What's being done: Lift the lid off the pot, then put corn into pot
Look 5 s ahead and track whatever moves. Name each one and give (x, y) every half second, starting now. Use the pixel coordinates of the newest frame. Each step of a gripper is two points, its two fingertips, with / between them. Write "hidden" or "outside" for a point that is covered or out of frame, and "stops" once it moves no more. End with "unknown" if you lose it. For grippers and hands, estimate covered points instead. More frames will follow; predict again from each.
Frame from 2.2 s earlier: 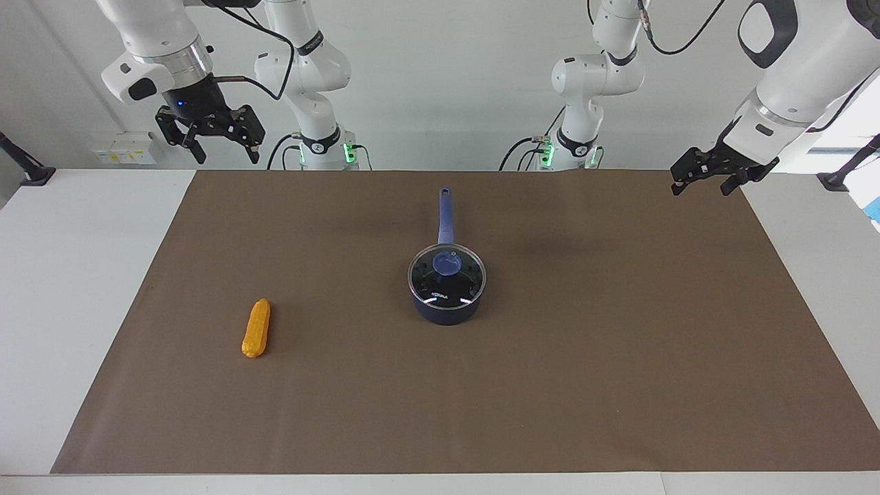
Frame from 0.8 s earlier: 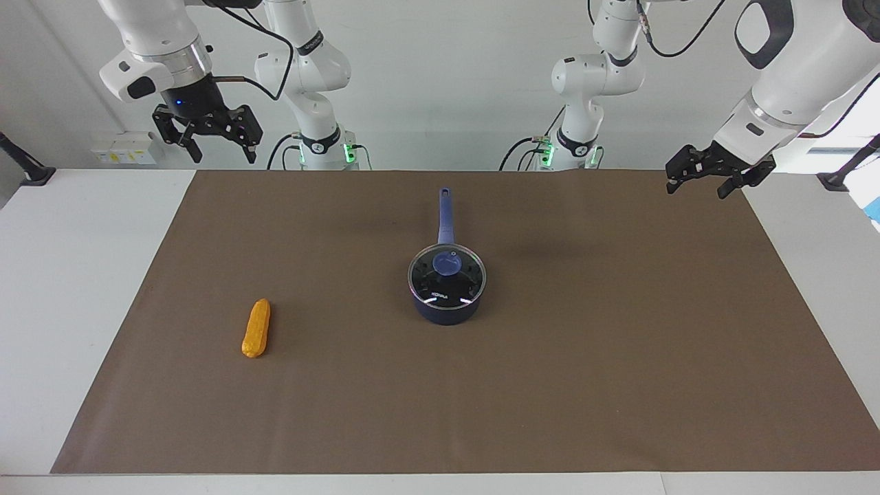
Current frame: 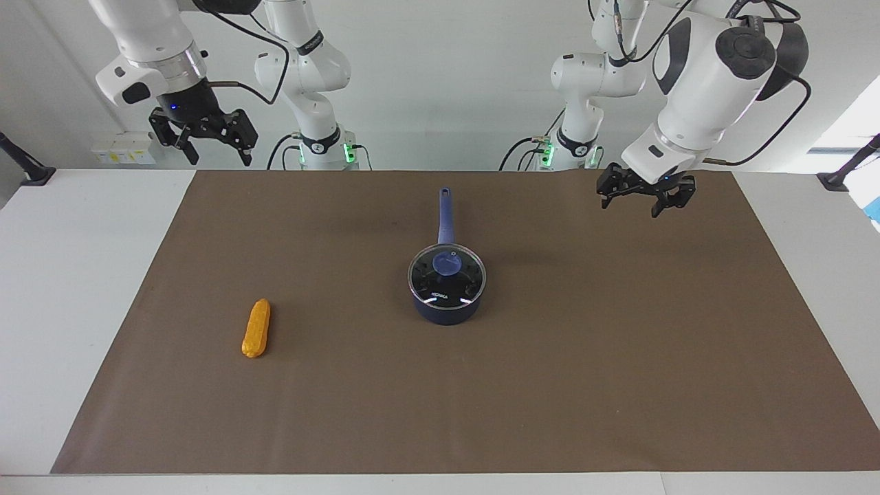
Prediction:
yellow corn cob: (256, 329) (256, 329) (256, 329) (256, 329) (256, 329) (253, 329) (242, 312) (232, 279) (245, 254) (273, 239) (358, 245)
glass lid with blue knob: (447, 276) (447, 276) (447, 276) (447, 276) (447, 276) (447, 276) (447, 276) (448, 276) (488, 278) (554, 282) (617, 288)
robot's left gripper: (607, 206)/(653, 213) (544, 218)/(588, 224) (487, 243)/(527, 244) (447, 253)/(487, 252) (433, 272)/(473, 269) (429, 270)/(468, 266) (428, 269)/(464, 265) (432, 269)/(459, 266) (466, 258)/(495, 253) (542, 273)/(570, 266) (606, 282)/(635, 277)
robot's right gripper: (197, 162)/(246, 163) (203, 243)/(249, 246) (214, 310)/(256, 312) (227, 338)/(267, 340) (230, 339)/(269, 341) (241, 343)/(259, 343) (229, 329)/(249, 329) (221, 291)/(241, 291) (219, 255)/(241, 254) (261, 252)/(282, 250) (347, 256)/(367, 255)

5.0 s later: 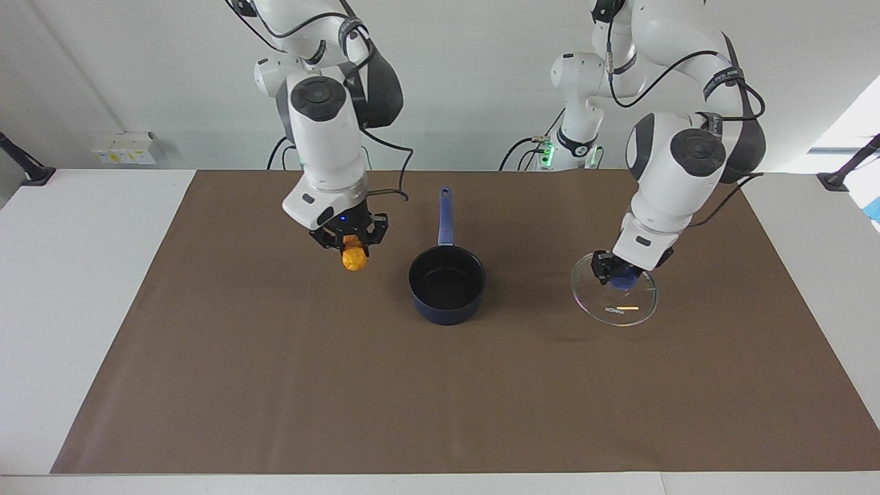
yellow corn cob: (355, 245) (424, 256) (454, 274) (448, 279) stops
glass lid with blue knob: (615, 289) (659, 279) (661, 278) (652, 278) stops
robot's left gripper: (603, 282)/(632, 276) (651, 273)/(678, 270) (655, 270)/(680, 267) (646, 272)/(671, 269) (646, 271)/(682, 268) (634, 266)/(675, 267) (638, 243)/(683, 246) (656, 214)/(703, 215) (668, 205)/(715, 206) stops
robot's right gripper: (343, 255)/(363, 254) (412, 266)/(431, 265) (443, 284)/(461, 284) (438, 288)/(456, 288) (439, 289)/(456, 289) (437, 292)/(454, 293) (444, 295)/(461, 295) (438, 295)/(460, 296) (426, 294)/(465, 295) (370, 259)/(414, 263) (312, 216)/(358, 219)

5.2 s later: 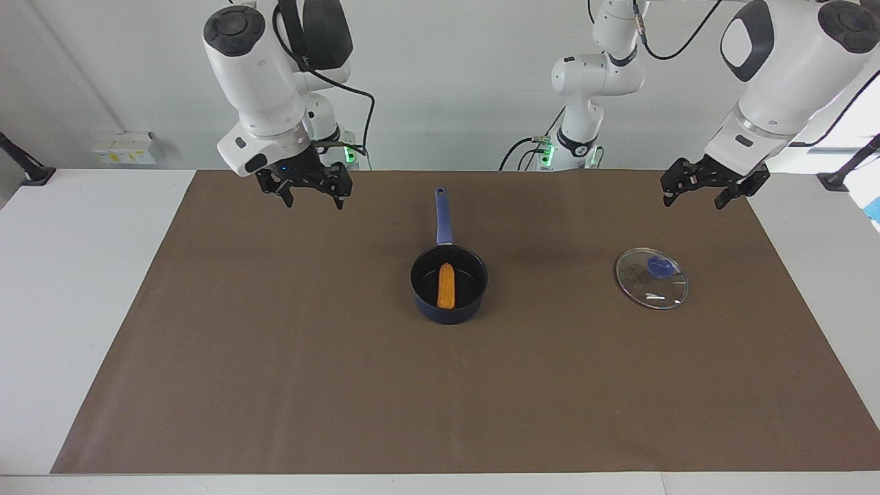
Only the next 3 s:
robot's right gripper: (291, 203)/(337, 206) (256, 185)/(301, 188) (216, 181)/(259, 184) (185, 157)/(233, 161) stops

